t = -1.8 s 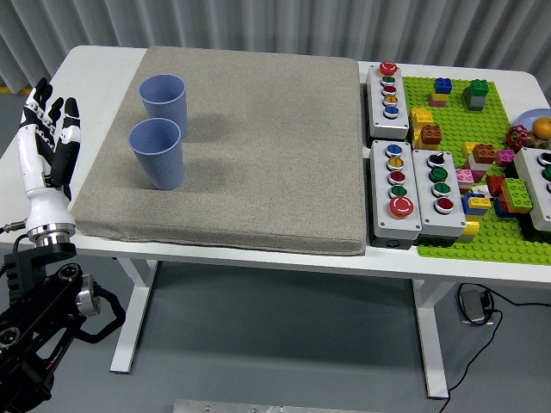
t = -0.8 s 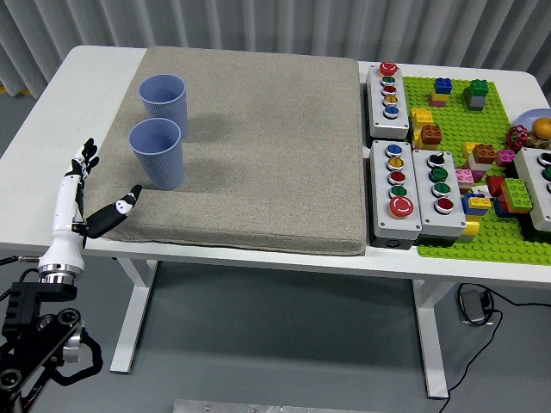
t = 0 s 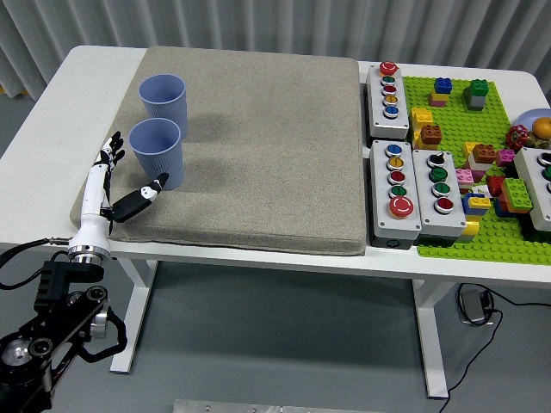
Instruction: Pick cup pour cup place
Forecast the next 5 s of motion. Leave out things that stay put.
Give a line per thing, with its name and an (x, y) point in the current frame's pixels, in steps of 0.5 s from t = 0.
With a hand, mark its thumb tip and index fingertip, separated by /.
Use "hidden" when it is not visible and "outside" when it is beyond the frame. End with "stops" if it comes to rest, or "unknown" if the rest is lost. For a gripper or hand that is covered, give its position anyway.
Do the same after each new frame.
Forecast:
blue ribbed cup: (158, 152) (158, 152) (158, 152) (158, 152) (158, 152) (158, 152) (158, 152) (158, 152) (158, 153) (157, 153) (145, 142)
left white and black robot hand: (166, 175)/(118, 132) (170, 170)/(123, 129) (175, 163)/(128, 124) (179, 160)/(131, 121) (179, 158)/(132, 121) (184, 160)/(138, 122) (184, 159)/(138, 121) (184, 158)/(139, 121) (186, 160)/(145, 126) (184, 159)/(148, 129) (174, 149)/(138, 118)

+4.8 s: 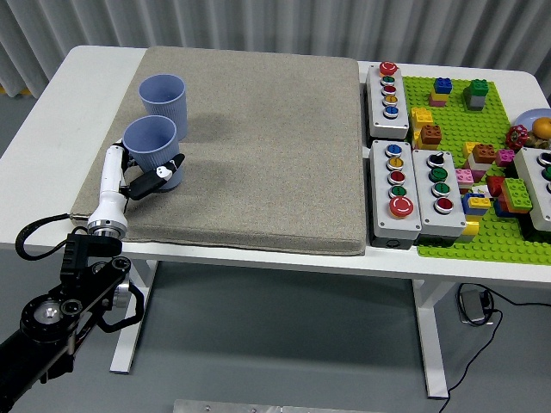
blue ribbed cup: (154, 151) (133, 129) (101, 97) (96, 69) (101, 61) (105, 60) (105, 64) (105, 66) (108, 60) stops
left white and black robot hand: (182, 156)/(146, 127) (162, 138)/(126, 104) (131, 110)/(97, 71) (125, 86)/(94, 44) (128, 81)/(101, 37) (131, 84)/(107, 37) (128, 90)/(110, 41) (125, 94)/(113, 43) (126, 90)/(118, 37) (126, 88)/(121, 35) (125, 87)/(123, 35)
human hand on the right: outside outside outside outside outside outside outside (235, 90)/(200, 85) (191, 119)/(170, 108) (217, 101)/(190, 93) (292, 57)/(276, 67)

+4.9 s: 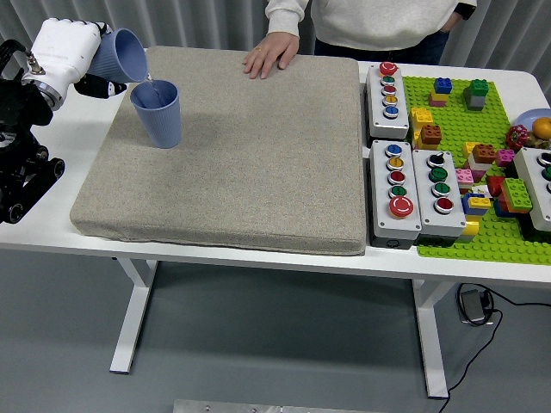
blue ribbed cup: (111, 57) (111, 57) (111, 61) (112, 59) (113, 55) (113, 52) (116, 51) (115, 47) (104, 37) (63, 38) (112, 114)
left white and black robot hand: (125, 87)/(123, 34) (123, 87)/(123, 35) (122, 90)/(125, 39) (122, 87)/(126, 37) (121, 83)/(128, 34) (121, 80)/(130, 32) (123, 78)/(133, 31) (126, 77)/(128, 26) (130, 62)/(105, 13) (98, 47)/(52, 11) (144, 126)/(102, 89)
human hand on the right: (282, 67)/(263, 77) (333, 18)/(327, 24) outside outside outside outside outside outside outside outside outside

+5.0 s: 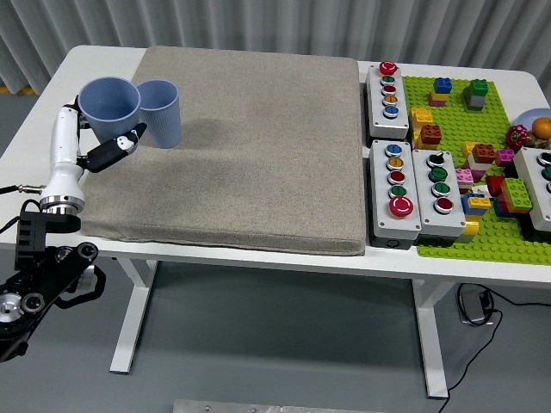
blue ribbed cup: (112, 114) (128, 144) (128, 147) (133, 152) (140, 156) (138, 156) (138, 160) stops
left white and black robot hand: (144, 126)/(102, 89) (159, 154)/(119, 120) (158, 155)/(117, 124) (162, 158)/(122, 129) (169, 161)/(129, 132) (168, 162)/(128, 133) (167, 163)/(126, 135) (168, 163)/(123, 135) (170, 170)/(124, 136) (169, 174)/(120, 135) (164, 177)/(112, 134)

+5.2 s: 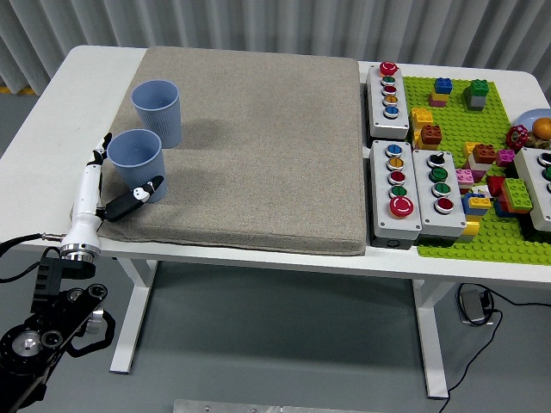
left white and black robot hand: (161, 178)/(109, 134) (164, 178)/(114, 130) (153, 177)/(100, 128) (99, 111)/(38, 71) (44, 62)/(1, 30) (7, 53)/(0, 23) (0, 73)/(0, 56) (0, 77)/(0, 60) stops

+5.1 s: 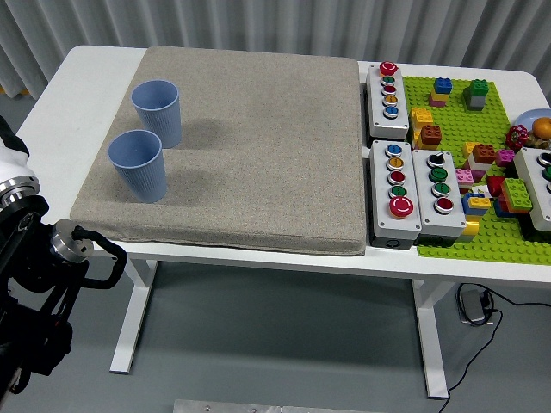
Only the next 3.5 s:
left white and black robot hand: (0, 79)/(0, 62) (0, 76)/(0, 59) (0, 76)/(0, 57) (0, 71)/(0, 52) (0, 73)/(0, 55) (0, 74)/(0, 56) (0, 72)/(0, 53) (0, 73)/(0, 51)

